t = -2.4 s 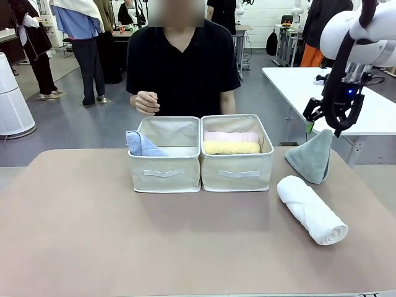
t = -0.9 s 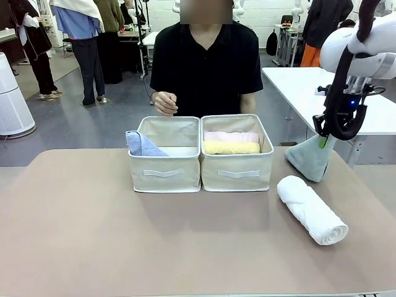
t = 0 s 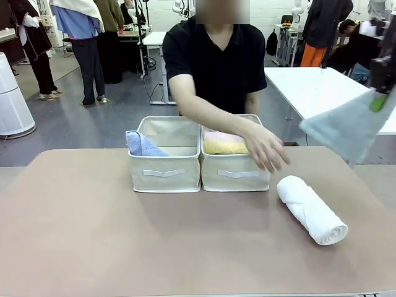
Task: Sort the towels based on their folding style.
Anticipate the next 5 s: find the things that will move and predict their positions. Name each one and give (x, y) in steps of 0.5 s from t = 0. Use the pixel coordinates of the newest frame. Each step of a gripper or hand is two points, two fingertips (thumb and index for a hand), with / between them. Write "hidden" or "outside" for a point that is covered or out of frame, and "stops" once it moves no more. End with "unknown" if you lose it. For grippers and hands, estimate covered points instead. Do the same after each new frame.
grey-green triangle-folded towel: (352, 124) hidden hidden hidden (378, 119) (349, 118) (351, 116) (352, 115) (338, 99) (319, 79) (279, 83)
white rolled towel: (312, 210) (312, 210) (310, 173) (262, 109) (235, 125) (236, 142) stops
human hand: (283, 145)/(290, 163) (300, 174)/(301, 201) (294, 149)/(296, 186) (247, 103)/(257, 127) (229, 119)/(240, 129) (231, 130)/(243, 143) (234, 125)/(243, 136) (236, 121)/(244, 130) outside outside outside
robot's right gripper: (381, 111)/(374, 110) outside outside outside outside (392, 105)/(387, 104) outside/(393, 101) outside/(393, 101) outside/(393, 101) (357, 65)/(353, 65) (268, 58)/(264, 59)

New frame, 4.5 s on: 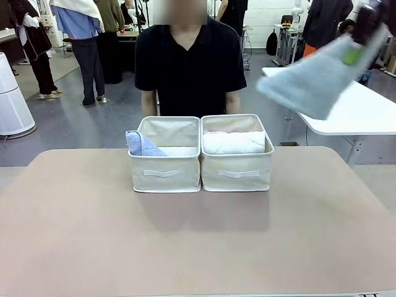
grey-green triangle-folded towel: (319, 79) (279, 83) (239, 87) (209, 90) (196, 92) (183, 98) (172, 109) (172, 119) (173, 123) (171, 127) (173, 136)
robot's right gripper: (357, 65)/(353, 65) (268, 58)/(264, 59) (237, 70)/(233, 73) (237, 71)/(233, 74) (228, 74)/(224, 76) (202, 79)/(199, 82) (190, 88)/(188, 91) (191, 102)/(189, 105) (191, 102)/(189, 105) (189, 107)/(187, 110) (187, 118)/(185, 121)

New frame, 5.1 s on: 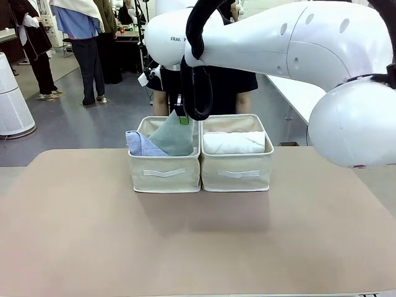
grey-green triangle-folded towel: (173, 138) (178, 143) stops
robot's right gripper: (187, 120)/(186, 123) (190, 130)/(189, 133) (191, 134)/(190, 137) (190, 138)/(190, 141) (191, 141)/(190, 143) (191, 138)/(189, 145) (190, 133)/(187, 145) (190, 128)/(186, 141) (196, 100)/(190, 113) (209, 74)/(197, 86) (267, 86)/(250, 96)

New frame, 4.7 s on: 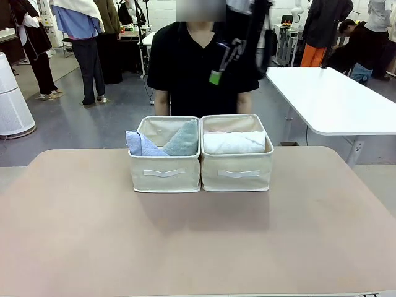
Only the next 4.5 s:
robot's right gripper: (228, 72)/(214, 83) (290, 107)/(272, 118) (284, 113)/(268, 127) (289, 113)/(272, 127) (335, 82)/(333, 87) (386, 66)/outside (390, 66)/outside outside stops

